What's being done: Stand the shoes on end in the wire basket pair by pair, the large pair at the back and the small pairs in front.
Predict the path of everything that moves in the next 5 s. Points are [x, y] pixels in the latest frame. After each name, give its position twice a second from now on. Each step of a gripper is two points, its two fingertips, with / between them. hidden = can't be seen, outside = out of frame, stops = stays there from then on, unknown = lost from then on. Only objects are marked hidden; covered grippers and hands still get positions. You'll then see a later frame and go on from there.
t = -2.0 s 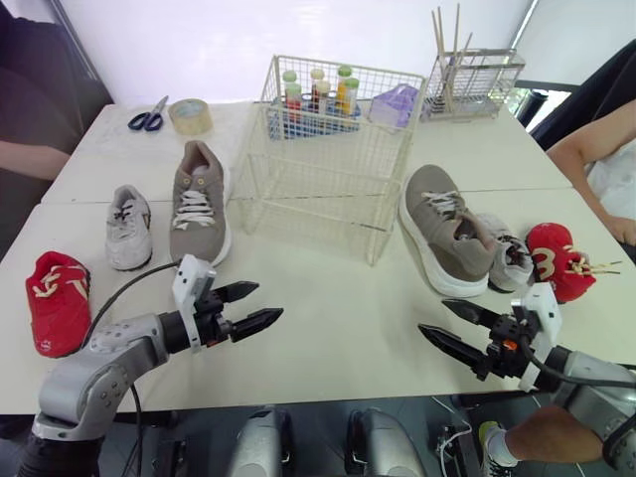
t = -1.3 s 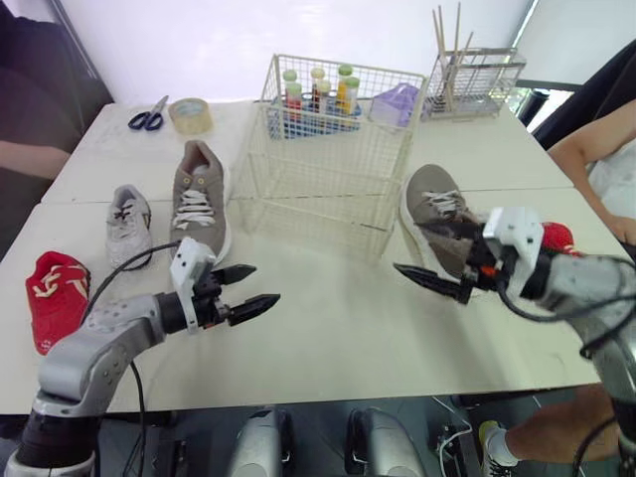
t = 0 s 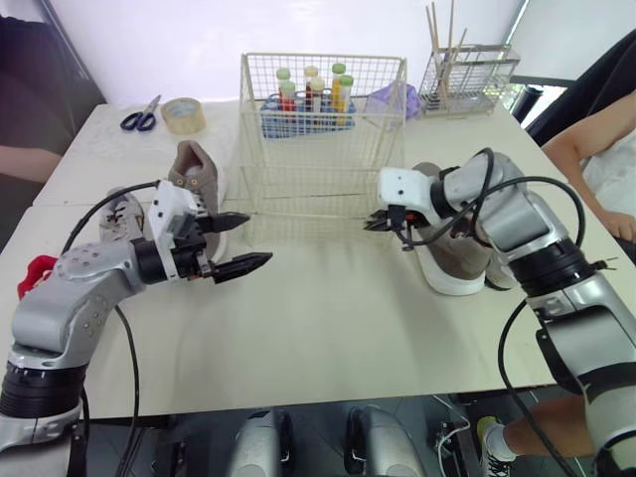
white wire basket: [321, 149] [330, 165] [326, 174] [314, 187] [311, 194] [315, 195] [318, 197] [318, 197] [317, 197] [313, 197] [311, 196]
large grey sneaker: [446, 231] [446, 231] [446, 231] [446, 231] [447, 231] [450, 231] [451, 231] [451, 231] [450, 230] [443, 228] [448, 208]
left gripper: [250, 217]/[273, 254] [245, 210]/[268, 246] [242, 202]/[266, 241] [227, 196]/[249, 239] [228, 185]/[248, 231] [241, 171]/[259, 219] [257, 162]/[272, 211] [281, 169]/[290, 215] [282, 173]/[295, 219] stops
right gripper: [366, 220]/[363, 228] [382, 234]/[378, 241] [377, 246]/[374, 254] [371, 261]/[369, 269] [401, 232]/[388, 249] [455, 176]/[424, 205] [501, 152]/[454, 186] [507, 243]/[460, 251] [481, 248]/[445, 252] [461, 240]/[441, 242] [469, 216]/[457, 218]

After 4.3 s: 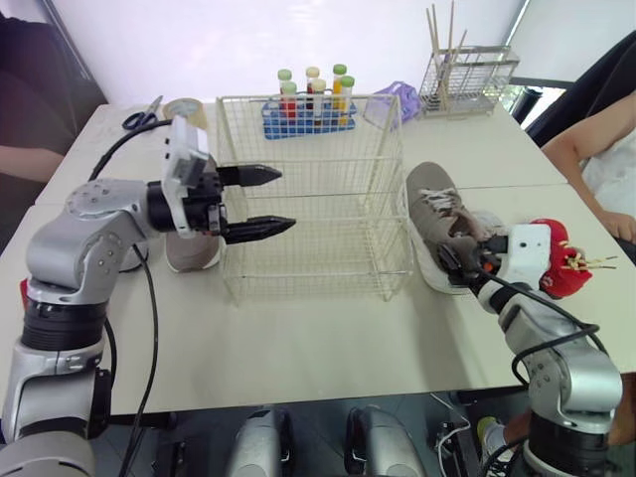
large grey sneaker: [445, 229] [439, 228] [462, 177] [485, 127] [410, 133] [343, 140] [317, 151] [311, 144] [312, 118] [318, 102] [323, 92]
left gripper: [282, 175]/[296, 221] [282, 172]/[298, 221] [282, 164]/[298, 212] [281, 156]/[297, 204] [244, 125]/[254, 166] [221, 109]/[226, 145] [248, 147]/[251, 179] [248, 160]/[255, 177] [252, 149]/[258, 159] [264, 140]/[271, 147] [278, 135]/[286, 141]
right gripper: [465, 241]/[439, 245] [456, 237]/[443, 237] [488, 183]/[478, 188] [520, 129]/[514, 138] [457, 108]/[456, 124] [399, 96]/[402, 118] [364, 114]/[368, 135] [375, 95]/[371, 125] [477, 16]/[430, 86] [469, 18]/[431, 68] [429, 40]/[410, 57]

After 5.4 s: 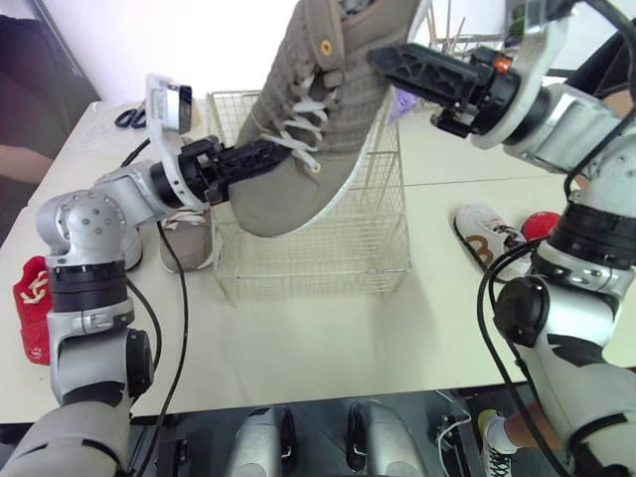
large grey sneaker: [320, 96] [316, 93] [314, 107] [319, 109] [366, 52] [391, 25] [389, 35] [376, 72] [363, 110] stops
left gripper: [284, 144]/[292, 150] [280, 146]/[288, 152] [279, 157]/[287, 163] [282, 160]/[290, 166] [243, 149]/[249, 161] [242, 160]/[252, 176] [248, 170]/[261, 186] [253, 169]/[268, 184] [258, 167]/[275, 182] [266, 166]/[283, 181] [272, 163]/[288, 180]
right gripper: [383, 58]/[367, 56] [388, 15]/[373, 0] [361, 35]/[343, 15] [353, 36]/[342, 28] [412, 0]/[402, 0] outside outside outside [373, 89]/[366, 126] [373, 95]/[364, 140] [378, 105]/[366, 170]

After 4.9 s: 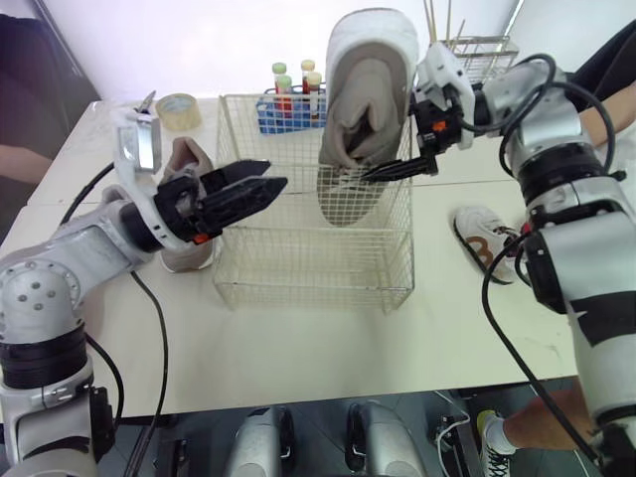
white wire basket: [315, 202] [315, 202] [315, 202] [317, 202] [323, 201] [320, 201] [319, 201] [319, 201] [321, 201] [327, 201] [329, 201]
large grey sneaker: [365, 115] [364, 114] [363, 125] [366, 125] [374, 125] [371, 124] [369, 125] [369, 125] [372, 123] [378, 123] [381, 123]
large grey sneaker: [188, 207] [188, 207] [188, 207] [190, 205] [196, 201] [192, 201] [190, 201] [179, 155] [154, 38] [232, 4] [276, 21]
left gripper: [271, 164]/[288, 180] [270, 161]/[287, 178] [242, 142]/[261, 160] [163, 92]/[184, 102] [163, 124]/[172, 127] [178, 158]/[186, 161] [173, 161]/[180, 165] [169, 163]/[177, 168] outside outside [235, 0]/[254, 0]
right gripper: [373, 111]/[360, 178] [411, 70]/[403, 131] [485, 2]/[478, 64] [465, 26]/[471, 67] [384, 105]/[384, 175] [390, 106]/[384, 179] [394, 104]/[384, 177] [394, 106]/[382, 178] [389, 115]/[378, 185] [390, 117]/[379, 187] [397, 118]/[383, 187]

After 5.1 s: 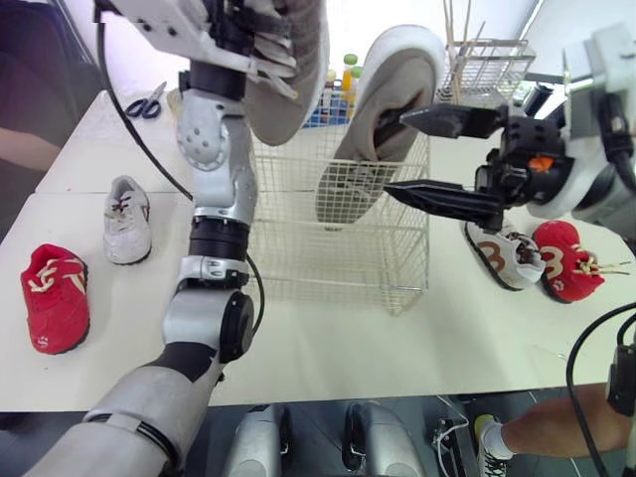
white wire basket: [330, 201] [327, 203] [318, 210] [305, 219] [297, 223] [309, 218] stops
large grey sneaker: [382, 123] [380, 127] [370, 137] [356, 148] [348, 152] [366, 148] [375, 145] stops
large grey sneaker: [285, 25] [300, 69] [304, 97] [287, 120] [278, 145] [289, 141] [300, 139] stops
small white sneaker with brown laces: [504, 251] [502, 251] [495, 250] [485, 249] [476, 246] [488, 250] [494, 251] stops
left gripper: [235, 0]/[254, 0] [253, 14]/[274, 21] [268, 47]/[281, 64] [239, 72]/[267, 91] [210, 86]/[276, 119] [211, 113]/[268, 131] [207, 133]/[250, 149] [237, 150]/[260, 175] [275, 166]/[279, 201] [291, 170]/[293, 206] [296, 171]/[303, 206]
right gripper: [399, 118]/[384, 187] [396, 120]/[382, 189] [394, 121]/[380, 189] [392, 124]/[378, 192] [392, 124]/[380, 193] [391, 129]/[383, 196] [399, 134]/[390, 196] [462, 168]/[436, 212] [540, 209]/[492, 232] [550, 257]/[499, 271] [535, 264]/[488, 272]

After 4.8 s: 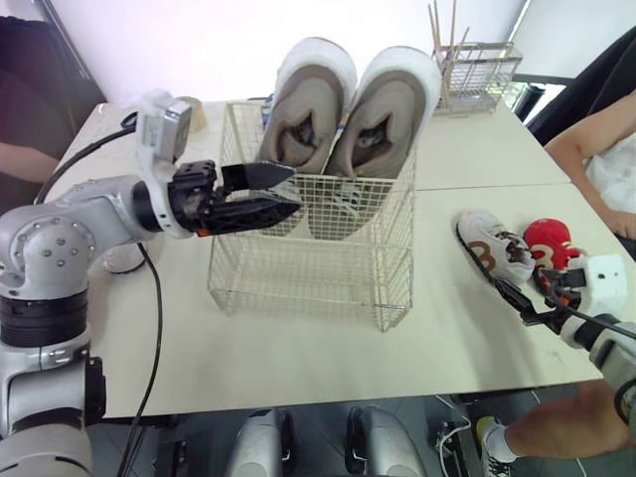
small white sneaker with brown laces: [495, 250] [491, 245] [487, 242] [533, 171] [478, 31] [374, 109] [332, 188] [323, 197] [330, 194] [349, 166] [364, 145]
left gripper: [296, 171]/[301, 206] [296, 170]/[307, 207] [296, 168]/[308, 205] [293, 154]/[301, 185] [294, 134]/[298, 158] [283, 136]/[273, 154] [291, 164]/[280, 189] [298, 179]/[299, 213] [304, 190]/[312, 215] [322, 185]/[333, 198] [339, 176]/[349, 181]
right gripper: [542, 270]/[493, 278] [525, 254]/[480, 262] [511, 248]/[489, 257] [559, 172]/[539, 192] [519, 31]/[499, 53] [423, 71]/[414, 116] [374, 124]/[390, 162] [360, 127]/[385, 178] [366, 111]/[398, 198] [467, 78]/[469, 110] [442, 124]/[426, 125]

